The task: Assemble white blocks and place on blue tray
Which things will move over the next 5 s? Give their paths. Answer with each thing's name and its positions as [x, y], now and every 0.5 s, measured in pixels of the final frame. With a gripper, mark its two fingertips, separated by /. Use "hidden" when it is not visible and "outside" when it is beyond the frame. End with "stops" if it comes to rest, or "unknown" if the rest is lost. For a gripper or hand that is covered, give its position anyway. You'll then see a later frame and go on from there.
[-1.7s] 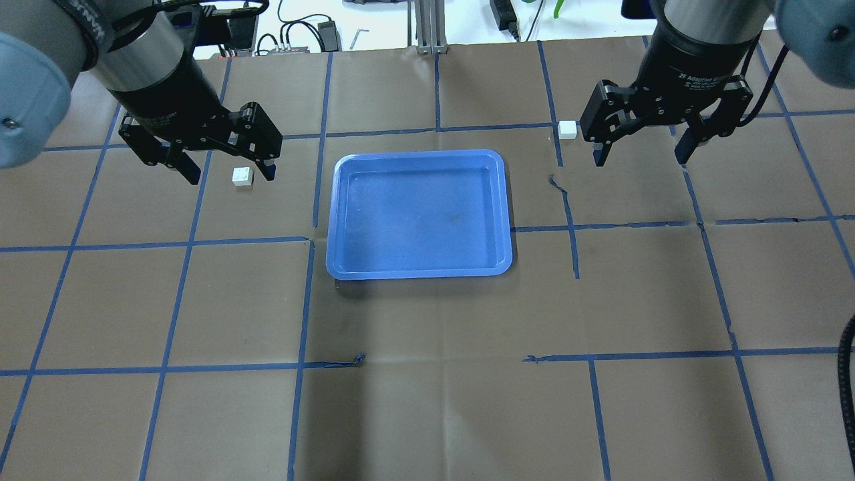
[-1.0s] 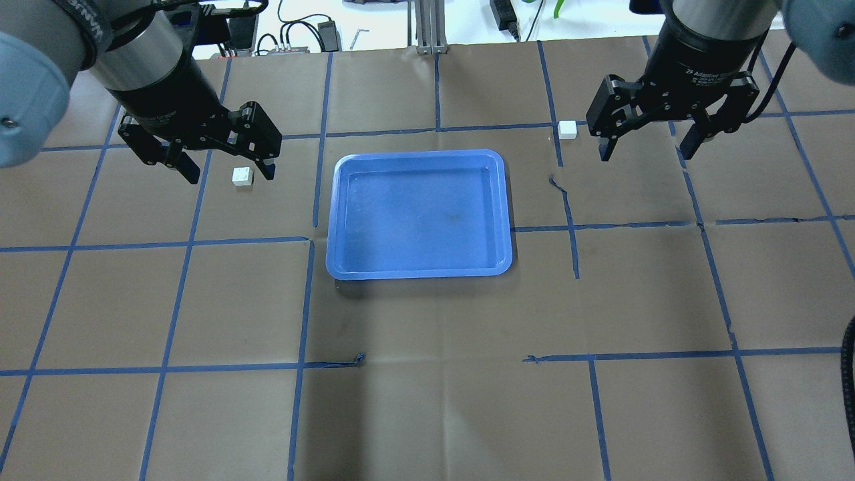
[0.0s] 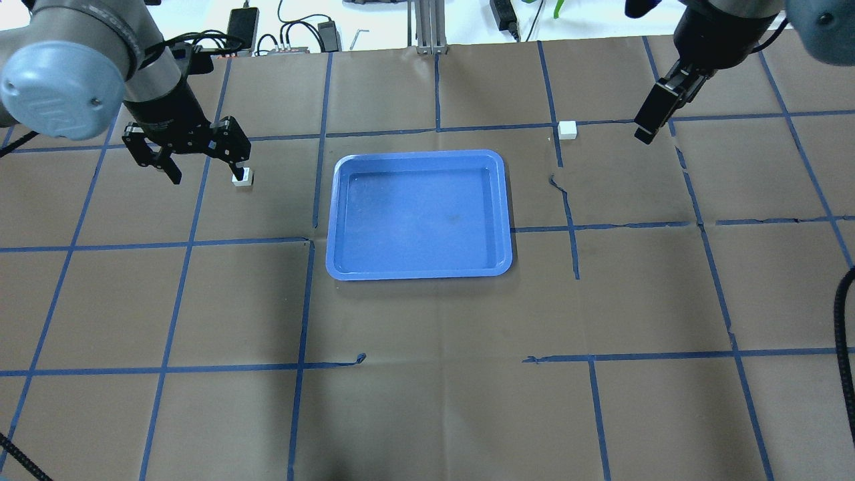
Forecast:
white block: [242, 176] [242, 176] [242, 176] [242, 176] [249, 172] [285, 172] [364, 192] [394, 216] hidden hidden hidden
robot's left gripper: [181, 179]/[239, 175] [206, 183]/[253, 179] [216, 178]/[260, 176] [227, 178]/[256, 177] [234, 176]/[250, 176] [279, 168]/[295, 170] [366, 191]/[379, 200] [397, 212]/[401, 227] [408, 216]/[408, 231] stops
robot's right gripper: [642, 137]/[680, 99] [646, 104]/[656, 56] [644, 89]/[635, 46] [626, 108]/[615, 70] [604, 126]/[594, 90] [592, 143]/[583, 109] [584, 147]/[575, 114] [580, 145]/[571, 112] [574, 142]/[568, 119] [572, 134]/[569, 121] [577, 121]/[574, 107]

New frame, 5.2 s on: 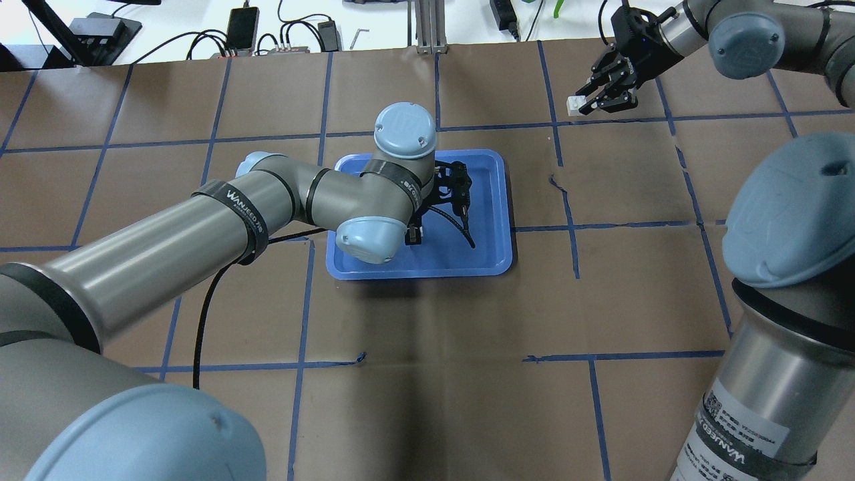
white block: [576, 106] [578, 108] [548, 134] [492, 165] [449, 193] [441, 211] [436, 217] [432, 223] stops
robot's left gripper: [411, 218]/[412, 235] [404, 202]/[408, 243] [355, 172]/[369, 217] [302, 151]/[339, 196] [247, 151]/[310, 170] [216, 155]/[287, 149] [211, 164]/[283, 153] stops
robot's right gripper: [581, 112]/[579, 98] [583, 115]/[581, 101] [552, 141]/[551, 127] [491, 169]/[493, 154] [448, 202]/[450, 186] [441, 224]/[443, 208] [435, 232]/[436, 216] stops

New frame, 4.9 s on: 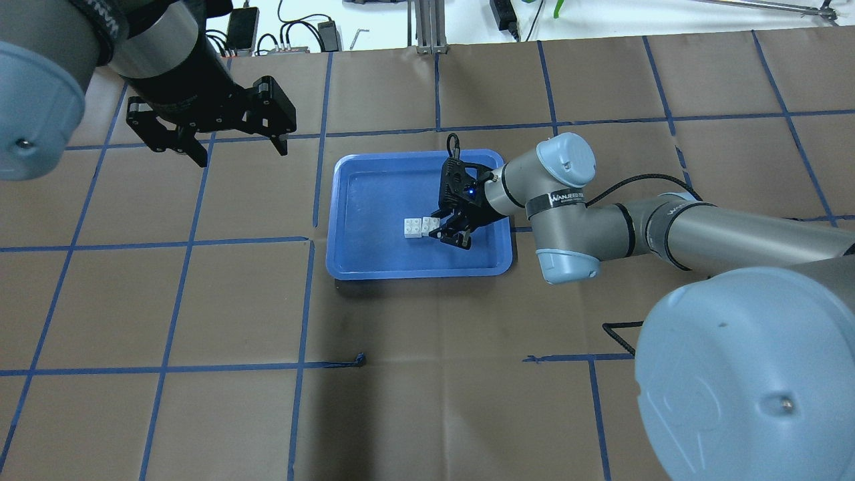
robot's right gripper: [433, 234]/[435, 218] [433, 234]/[434, 218] [432, 234]/[434, 218] [432, 234]/[433, 218] [431, 235]/[432, 217] [430, 237]/[433, 216] [430, 237]/[432, 216] [430, 236]/[432, 215] [430, 238]/[434, 210] [431, 223]/[449, 187] [457, 199]/[489, 171]

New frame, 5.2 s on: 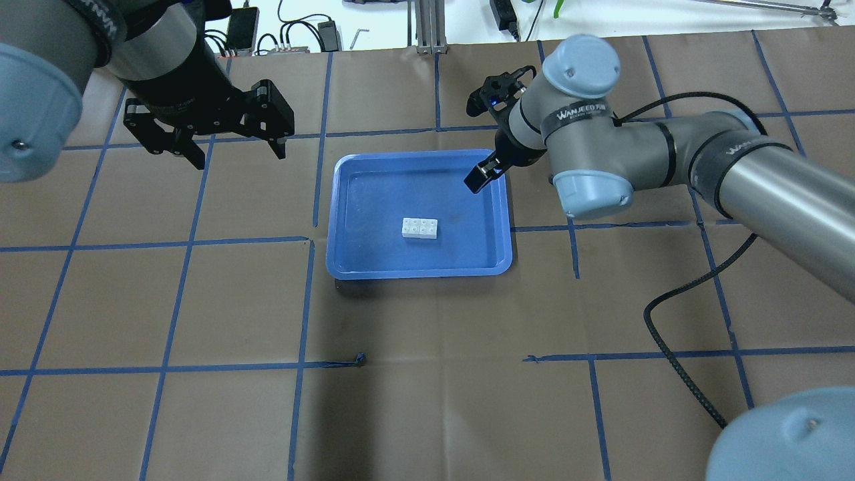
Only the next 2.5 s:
robot's right gripper: [475, 187]/[511, 162] [522, 156]/[570, 142] [581, 144]/[647, 138] [597, 142]/[670, 139] [600, 147]/[673, 144] [603, 147]/[676, 144]

